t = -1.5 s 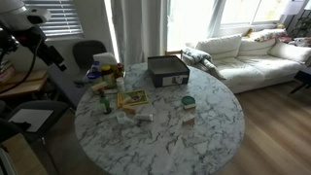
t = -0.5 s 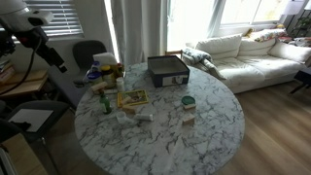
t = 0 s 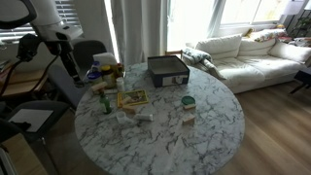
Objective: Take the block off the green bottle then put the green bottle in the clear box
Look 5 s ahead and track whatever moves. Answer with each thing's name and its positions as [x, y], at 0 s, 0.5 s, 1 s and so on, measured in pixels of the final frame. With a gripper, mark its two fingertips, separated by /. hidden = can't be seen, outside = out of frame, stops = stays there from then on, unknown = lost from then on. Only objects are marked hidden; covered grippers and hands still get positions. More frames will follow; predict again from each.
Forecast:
gripper: [78, 81]/[74, 71] [86, 86]/[87, 74] [87, 86]/[90, 73] [86, 90]/[94, 78] [86, 89]/[99, 79] [88, 88]/[102, 79] [89, 89]/[104, 81] [90, 90]/[105, 82] stops

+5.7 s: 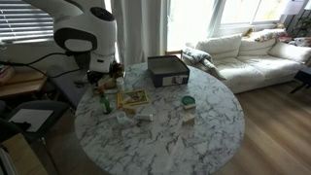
wooden block: [104, 80] [111, 82] [114, 87] [124, 98] [127, 103] [128, 104] stops
gripper: [97, 86]/[110, 79] [105, 89]/[118, 81] [107, 92]/[119, 85] [118, 103]/[126, 94] [121, 109]/[128, 101] [123, 110]/[129, 102] [125, 111]/[131, 103] [125, 111]/[131, 103] [125, 107]/[131, 98] [115, 101]/[121, 94] [108, 100]/[114, 94]

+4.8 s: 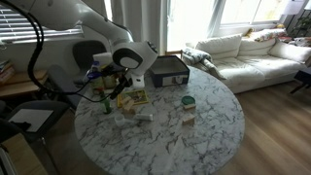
green bottle: [105, 103] [105, 103] [105, 103] [105, 103] [104, 100] [100, 89] [96, 73] [98, 63] [107, 66] [108, 70] [106, 74]
gripper: [112, 100]/[116, 94] [103, 100]/[110, 92] [100, 96]/[105, 90] [98, 95]/[103, 90] [98, 94]/[101, 91] [92, 81]/[95, 78] [86, 61]/[90, 59] [91, 51]/[95, 49] [102, 56]/[105, 54] [102, 61]/[106, 59] [101, 65]/[104, 63]

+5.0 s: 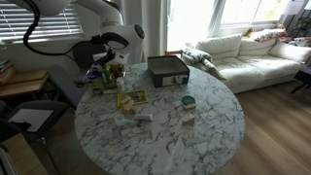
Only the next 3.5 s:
green bottle: [106, 74] [106, 77] [109, 81] stops
gripper: [101, 65]/[104, 63] [100, 69]/[103, 67] [103, 73]/[106, 71] [104, 73]/[107, 70] [103, 71]/[112, 66] [106, 66]/[115, 59] [104, 63]/[108, 53] [103, 57]/[101, 44]

